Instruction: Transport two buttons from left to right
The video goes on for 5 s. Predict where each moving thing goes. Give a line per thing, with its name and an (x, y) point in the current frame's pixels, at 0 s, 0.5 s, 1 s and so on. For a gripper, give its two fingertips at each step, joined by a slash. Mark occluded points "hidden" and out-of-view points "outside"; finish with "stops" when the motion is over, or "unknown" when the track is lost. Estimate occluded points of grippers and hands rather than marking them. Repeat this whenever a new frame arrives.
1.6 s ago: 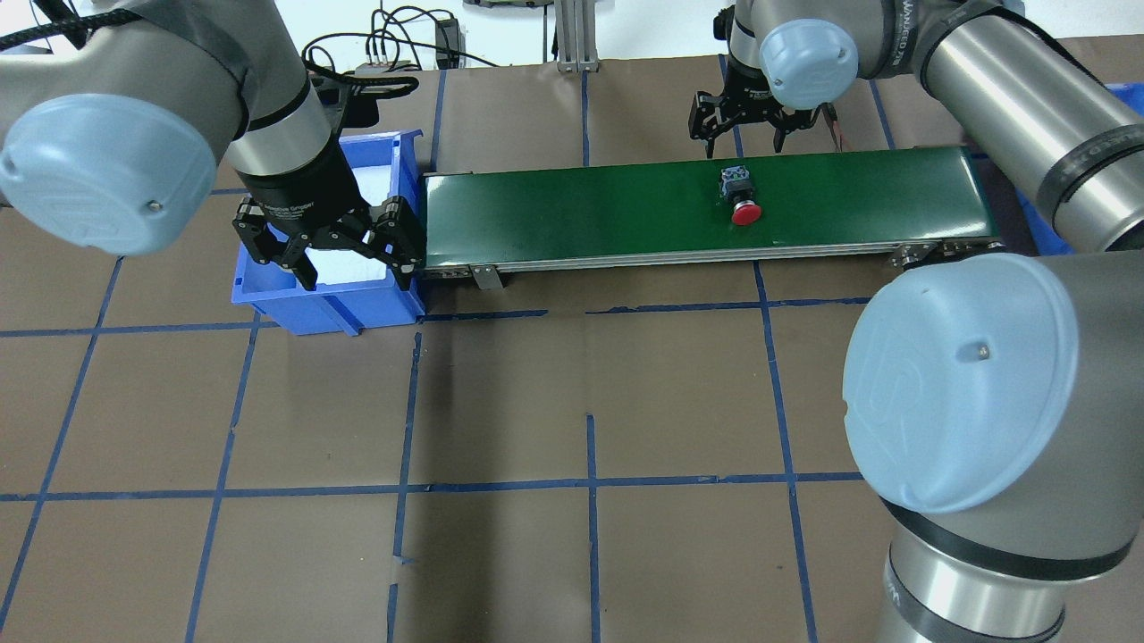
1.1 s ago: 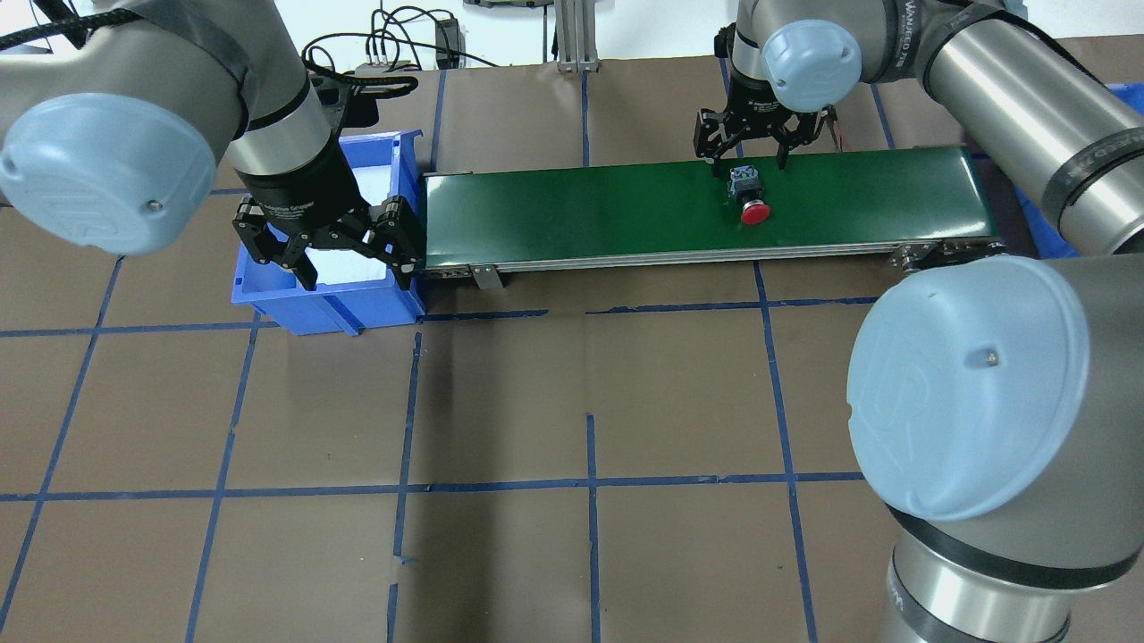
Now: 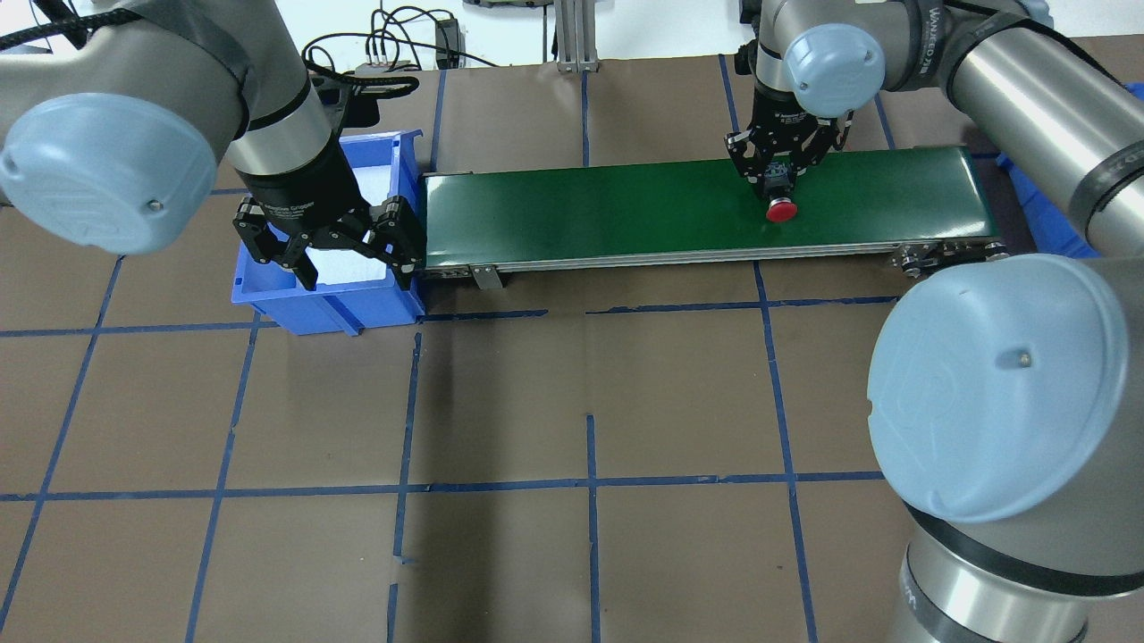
red push button with black body: (779, 193) (896, 171) (996, 159) (1031, 161) (1105, 154) hidden hidden hidden (1139, 145) stops
robot's right gripper: (763, 190)/(791, 185) (855, 158)/(887, 155) (976, 149)/(1011, 148) (1006, 152)/(1043, 151) (1073, 143)/(1111, 143) outside outside outside outside (1100, 112)/outside (1010, 136)/(1097, 131)

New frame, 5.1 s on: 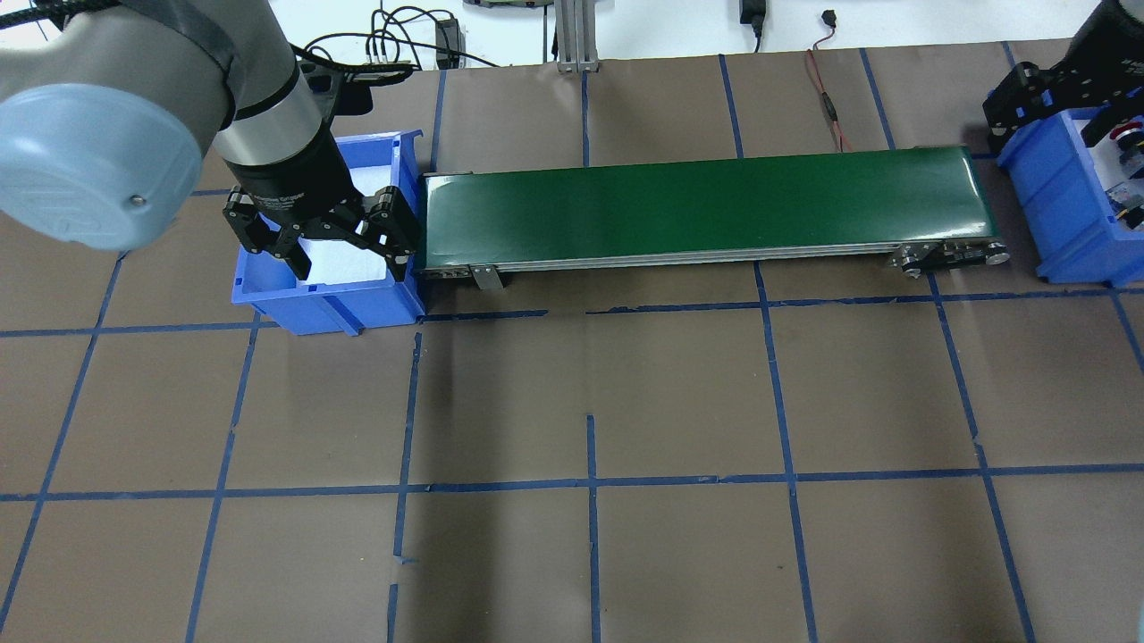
robot's left gripper: (312, 273)/(399, 274) (311, 272)/(398, 272) (312, 272)/(399, 272) (310, 270)/(398, 270) (291, 236)/(381, 238) (278, 228)/(374, 229) (239, 256)/(345, 258) (200, 248)/(311, 249) (236, 191)/(336, 191) (264, 143)/(358, 140) (224, 138)/(318, 131)
robot's right gripper: (995, 144)/(1082, 139) (905, 177)/(997, 174) (820, 198)/(917, 197) (793, 203)/(893, 209) (790, 174)/(884, 178) (778, 185)/(873, 187) (780, 184)/(879, 185) (801, 195)/(910, 197) (808, 203)/(921, 207) (810, 216)/(922, 219) (845, 238)/(959, 234)

